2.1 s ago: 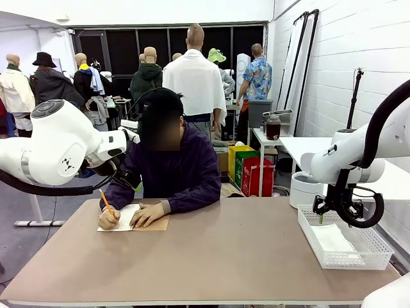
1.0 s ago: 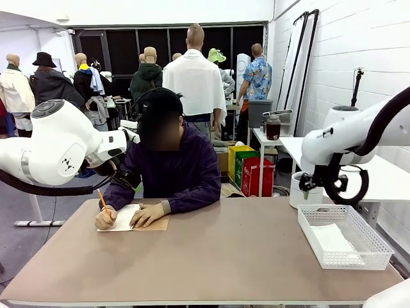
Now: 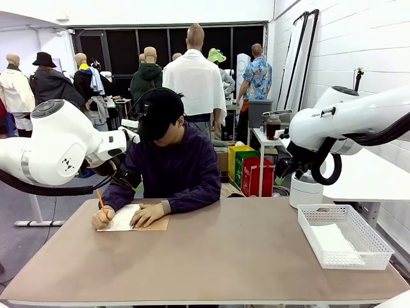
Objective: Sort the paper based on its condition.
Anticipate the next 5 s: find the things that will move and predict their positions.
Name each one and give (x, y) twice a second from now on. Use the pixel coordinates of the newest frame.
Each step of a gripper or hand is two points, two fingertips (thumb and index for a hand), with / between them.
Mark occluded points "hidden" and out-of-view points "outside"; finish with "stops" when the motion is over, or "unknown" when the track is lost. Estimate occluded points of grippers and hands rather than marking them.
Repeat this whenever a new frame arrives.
orange pencil: (103, 207) (103, 206) (99, 207) (96, 209) (105, 205) (132, 202) (158, 210) (177, 219) stops
white notebook sheet: (120, 218) (120, 218) (120, 218) (120, 218) (120, 218) (120, 218) (120, 218) (120, 218) (120, 217) (121, 214) (129, 208)
hand on the left: (111, 218)/(108, 223) (110, 218)/(107, 223) (104, 218)/(101, 223) (101, 219)/(97, 224) (107, 207)/(104, 214) (135, 201)/(131, 205) (136, 211)/(131, 217) (130, 222)/(125, 229) (131, 220)/(125, 226) (132, 217)/(127, 223) (142, 211)/(136, 218)
hand on the right: (140, 205)/(130, 225) (140, 205)/(130, 225) (140, 205)/(130, 225) (140, 205)/(130, 225) (139, 201)/(131, 219) (145, 197)/(144, 205) (160, 205)/(164, 209) (168, 214)/(174, 217) (144, 214)/(145, 222) (143, 215)/(141, 227) (143, 216)/(141, 227)
robot's right gripper: (297, 178)/(278, 182) (290, 171)/(272, 176) (274, 165)/(260, 172) (271, 167)/(258, 176) stops

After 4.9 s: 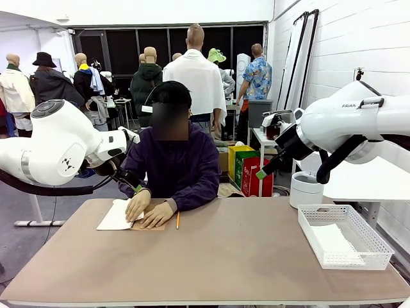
white notebook sheet: (127, 210) (136, 201) (145, 191) (149, 183) (154, 183) (155, 186) (157, 185) (160, 182) (170, 180) (187, 182) (200, 187)
hand on the left: (139, 214)/(133, 221) (154, 200)/(151, 206) (164, 185)/(161, 192) (156, 174)/(154, 179) (144, 179)/(142, 186) (144, 188)/(144, 193) (149, 187)/(152, 191) (152, 185)/(155, 189) (154, 183)/(157, 189) stops
hand on the right: (143, 216)/(141, 227) (143, 216)/(141, 227) (143, 216)/(141, 227) (147, 200)/(144, 209) (161, 192)/(161, 198) (168, 192)/(171, 195) (169, 190)/(171, 194) (172, 186)/(171, 191) (182, 182)/(180, 188) (196, 182)/(193, 188) (206, 185)/(202, 193)
robot's right gripper: (271, 167)/(259, 176) (271, 167)/(259, 176) (271, 167)/(259, 176) (271, 167)/(259, 176) (271, 167)/(259, 176) (271, 167)/(259, 176) (271, 167)/(259, 176) (271, 167)/(259, 176) (271, 170)/(256, 175) (270, 185)/(252, 176) (269, 190)/(251, 177)

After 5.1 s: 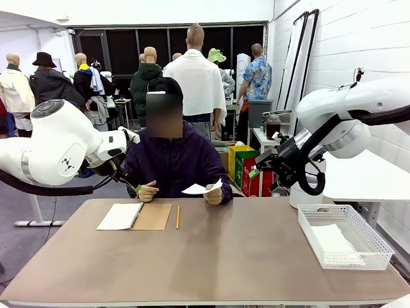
orange pencil: (177, 218) (177, 218) (177, 218) (177, 218) (177, 218) (177, 218) (177, 218) (177, 218) (177, 218) (157, 200) (131, 198)
white notebook sheet: (202, 188) (202, 191) (205, 192) (206, 193) (206, 192) (206, 192) (207, 192) (212, 190) (233, 191) (273, 204) (290, 211)
hand on the left: (156, 182)/(158, 189) (158, 183)/(160, 190) (161, 185)/(163, 192) (163, 189)/(164, 194) (163, 189)/(164, 194) (163, 190)/(164, 194) (164, 190)/(165, 194) (164, 190)/(165, 194) (165, 188)/(166, 193) (150, 191)/(146, 197) (135, 201)/(130, 207)
hand on the right: (208, 186)/(203, 194) (208, 189)/(204, 198) (209, 190)/(205, 199) (209, 190)/(206, 199) (209, 190)/(206, 199) (209, 190)/(205, 198) (208, 190)/(204, 199) (198, 193)/(199, 205) (179, 208)/(186, 213) (158, 193)/(159, 199) (146, 192)/(140, 204)
robot's right gripper: (269, 190)/(251, 177) (259, 192)/(243, 175) (250, 191)/(237, 170) (240, 197)/(229, 176) (232, 198)/(222, 176) (226, 195)/(220, 182) (222, 189)/(221, 188) (221, 186)/(221, 185) (241, 177)/(241, 177) (287, 195)/(287, 195) (296, 199)/(296, 199)

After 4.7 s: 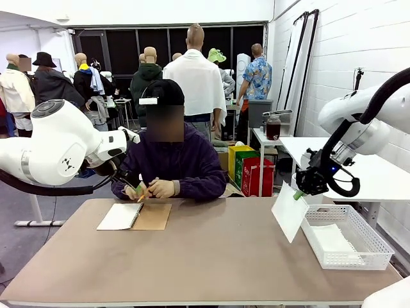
orange pencil: (147, 191) (121, 203) (112, 209) (112, 208) (112, 206) (110, 206) (108, 206) (107, 207) (105, 207) stops
white notebook sheet: (290, 211) (290, 211) (305, 210) (315, 214) (321, 218) (327, 227) (331, 234) (333, 237) (334, 242) stops
hand on the left: (142, 193)/(136, 198) (131, 207)/(126, 212) (125, 216)/(122, 220) (124, 218)/(121, 221) (123, 219)/(120, 220) (122, 219)/(119, 220) (121, 219)/(117, 221) (119, 219)/(115, 221) (116, 219)/(113, 221) (115, 219)/(111, 221) (113, 219)/(109, 220)
hand on the right: (151, 183)/(147, 191) (142, 198)/(135, 213) (139, 204)/(129, 223) stops
robot's right gripper: (296, 199)/(295, 199) (296, 199)/(296, 199) (311, 199)/(311, 199) (328, 195)/(328, 195) (328, 203)/(328, 202) (330, 216)/(330, 215) (332, 229)/(332, 229) (341, 233)/(328, 228) (353, 230)/(327, 223) stops

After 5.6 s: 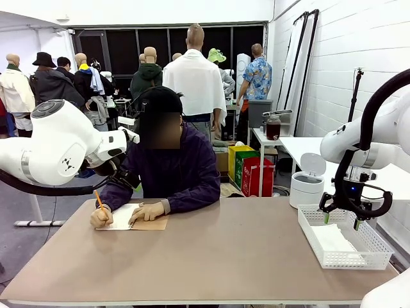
orange pencil: (101, 207) (99, 208) (95, 209) (99, 207) (109, 203) (152, 202) (181, 219) stops
hand on the left: (111, 219)/(107, 220) (109, 219)/(105, 221) (105, 220)/(101, 221) (106, 214)/(102, 217) (110, 203)/(106, 211) (129, 202)/(127, 207) (129, 222)/(124, 228) (127, 222)/(122, 228) (128, 221)/(122, 227) (129, 219)/(123, 227) (130, 218)/(124, 226)
hand on the right: (139, 204)/(129, 223) (139, 204)/(129, 223) (139, 204)/(129, 223) (139, 202)/(129, 220) (139, 198)/(131, 214) (154, 200)/(155, 205) (178, 218)/(186, 218) (178, 218)/(186, 218) (166, 215)/(170, 220) (153, 212)/(154, 223) (141, 209)/(138, 225)
robot's right gripper: (354, 229)/(326, 222) (354, 229)/(326, 222) (349, 207)/(323, 202) (322, 182)/(301, 182) (309, 181)/(290, 183) (309, 180)/(290, 182) (291, 162)/(275, 170) (280, 168)/(267, 178) stops

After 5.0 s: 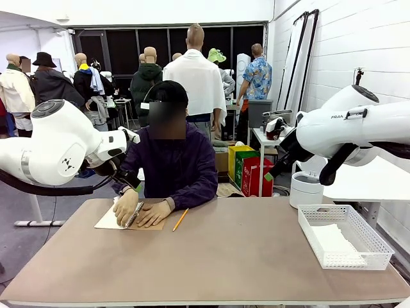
white notebook sheet: (120, 214) (122, 214) (124, 212) (127, 209) (135, 203) (142, 198) (146, 189) (149, 179) (151, 184) (155, 185) (159, 185)
hand on the left: (130, 218)/(124, 226) (134, 217)/(128, 224) (136, 212)/(131, 218) (136, 214)/(130, 221) (149, 204)/(143, 211) (160, 197)/(155, 203) (164, 182)/(160, 189) (162, 168)/(159, 175) (151, 176)/(150, 183) (151, 181)/(152, 187) (153, 184)/(156, 190)
hand on the right: (141, 209)/(138, 225) (140, 212)/(138, 225) (140, 215)/(138, 226) (140, 216)/(138, 226) (140, 216)/(138, 226) (140, 216)/(138, 226) (140, 216)/(138, 226) (143, 210)/(140, 220) (157, 179)/(150, 193) (164, 181)/(160, 190) (168, 189)/(167, 193)

